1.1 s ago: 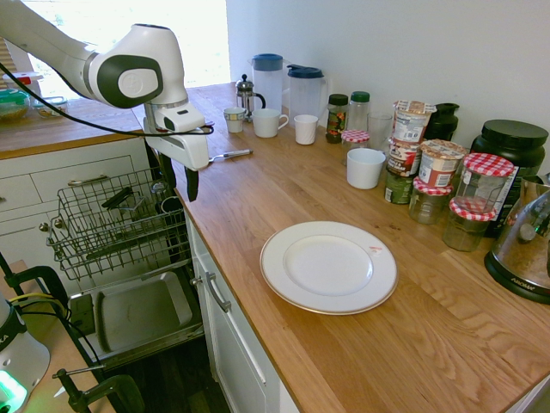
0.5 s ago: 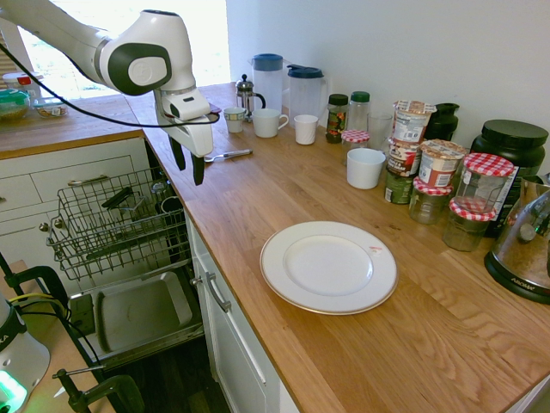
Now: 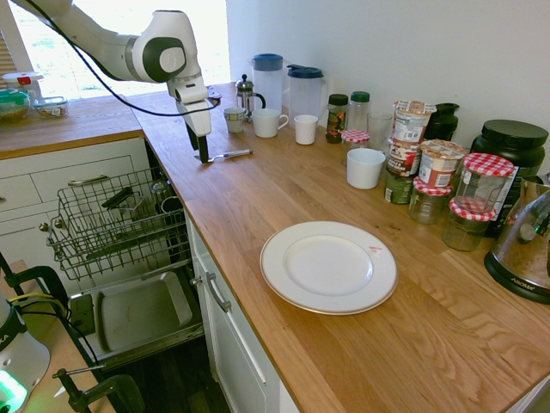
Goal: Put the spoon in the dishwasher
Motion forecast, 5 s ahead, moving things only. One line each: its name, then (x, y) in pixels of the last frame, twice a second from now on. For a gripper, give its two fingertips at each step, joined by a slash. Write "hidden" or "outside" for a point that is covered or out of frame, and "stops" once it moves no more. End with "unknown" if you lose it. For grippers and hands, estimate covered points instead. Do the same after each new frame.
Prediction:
metal spoon: (223, 156) (223, 156) (223, 156) (223, 156) (224, 156) (224, 159) (199, 156) (165, 161) (132, 176) (100, 191) (103, 212)
gripper: (207, 161)/(199, 149) (223, 161)/(218, 150) (224, 164)/(219, 154) (224, 163)/(220, 153) (225, 161)/(223, 156) (225, 161)/(224, 160) (208, 159)/(208, 159) (156, 149)/(155, 148) (123, 152)/(122, 152) (89, 184)/(89, 183) (99, 216)/(99, 215)

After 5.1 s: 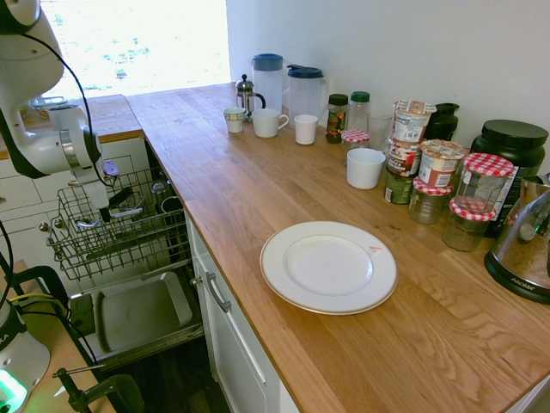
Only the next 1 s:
metal spoon: (109, 218) (122, 238) (126, 244)
gripper: (106, 221)/(106, 220) (118, 231)/(118, 230) (121, 231)/(120, 230)

